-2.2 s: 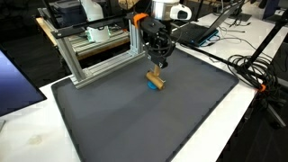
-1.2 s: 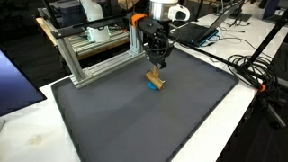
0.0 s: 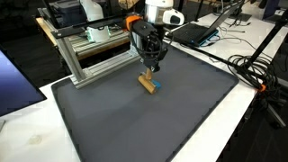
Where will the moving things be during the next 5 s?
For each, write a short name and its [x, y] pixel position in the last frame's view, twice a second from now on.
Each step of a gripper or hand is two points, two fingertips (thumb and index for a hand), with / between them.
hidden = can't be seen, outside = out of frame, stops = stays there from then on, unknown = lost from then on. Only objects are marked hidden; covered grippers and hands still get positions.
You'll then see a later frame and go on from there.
wooden roller: [148, 81] [148, 81] [150, 77] [152, 76] [152, 78] [152, 79] [152, 79] [153, 78] [153, 78] [155, 77] [157, 77]
gripper: [154, 67]/[148, 62] [154, 66]/[148, 62] [155, 60]/[150, 56] [159, 58]/[153, 54] [159, 64]/[153, 59] [159, 64]/[153, 59] [159, 64]/[153, 59] [159, 63]/[154, 59] [160, 63]/[154, 58] [161, 62]/[156, 58] [163, 62]/[157, 58]

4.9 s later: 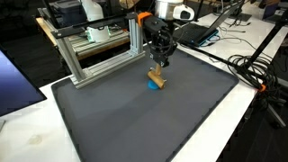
wooden roller: [157, 76] [156, 77] [155, 77] [155, 78] [154, 78] [152, 79] [146, 82] [144, 78] [143, 72] [153, 65] [161, 59]
human hand: outside [273, 5]/[273, 9] [268, 4]/[268, 9] [263, 4]/[263, 8] [260, 7]/[256, 13] [268, 12]/[266, 18] outside outside [162, 8]/[162, 11] [169, 6]/[170, 10] outside
gripper: [163, 62]/[157, 58] [162, 63]/[156, 58] [161, 63]/[155, 58] [160, 63]/[155, 59] [159, 64]/[154, 59] [158, 64]/[152, 60] [152, 68]/[147, 63] [143, 69]/[139, 64] [140, 51]/[140, 46] [150, 40]/[155, 36] [159, 36]/[166, 34]

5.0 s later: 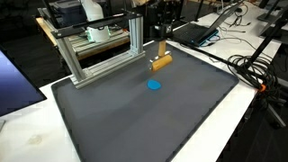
wooden roller: [161, 59] [158, 66] [155, 72] [153, 78] [156, 77] [156, 79] [156, 79] [157, 80] [157, 81] stops
gripper: [159, 36]/[166, 34] [159, 38]/[166, 35] [154, 52]/[162, 50] [151, 59]/[159, 57] [154, 59]/[162, 57] [154, 62]/[161, 59] [154, 62]/[162, 60] [155, 63]/[163, 61] stops

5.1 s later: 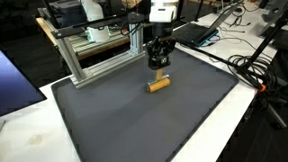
wooden roller: [159, 82] [158, 81] [156, 80] [155, 79] [155, 79] [154, 78] [153, 77] [152, 76] [153, 71] [157, 65] [156, 67]
gripper: [156, 65]/[164, 63] [156, 65]/[164, 63] [154, 63]/[162, 61] [154, 63]/[161, 60] [153, 63]/[160, 60] [153, 62]/[159, 59] [152, 62]/[159, 59] [151, 62]/[158, 59] [152, 50]/[158, 46] [157, 43]/[159, 39] [153, 49]/[152, 44]

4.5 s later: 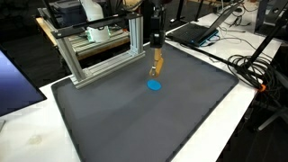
wooden roller: [157, 64] [156, 67] [155, 70] [153, 73] [153, 76] [155, 76] [153, 77] [152, 77] [151, 78] [148, 80] [146, 81]
gripper: [157, 43]/[159, 39] [154, 49]/[152, 44] [153, 50]/[150, 46] [158, 56]/[154, 52] [157, 62]/[152, 58] [159, 62]/[154, 57] [157, 63]/[152, 58] [156, 63]/[150, 59] [155, 64]/[150, 59] [152, 65]/[147, 60] [152, 66]/[146, 62]

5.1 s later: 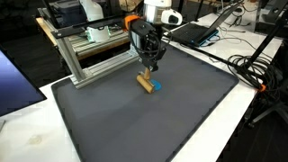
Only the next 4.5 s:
wooden roller: [146, 81] [146, 81] [150, 80] [151, 80] [152, 80] [152, 80] [153, 79] [154, 79] [156, 78] [159, 76]
gripper: [152, 66]/[146, 62] [152, 66]/[146, 62] [156, 65]/[150, 60] [158, 65]/[152, 60] [158, 65]/[152, 60] [159, 64]/[153, 60] [160, 64]/[154, 59] [161, 63]/[155, 59] [162, 63]/[156, 59] [165, 62]/[159, 58]

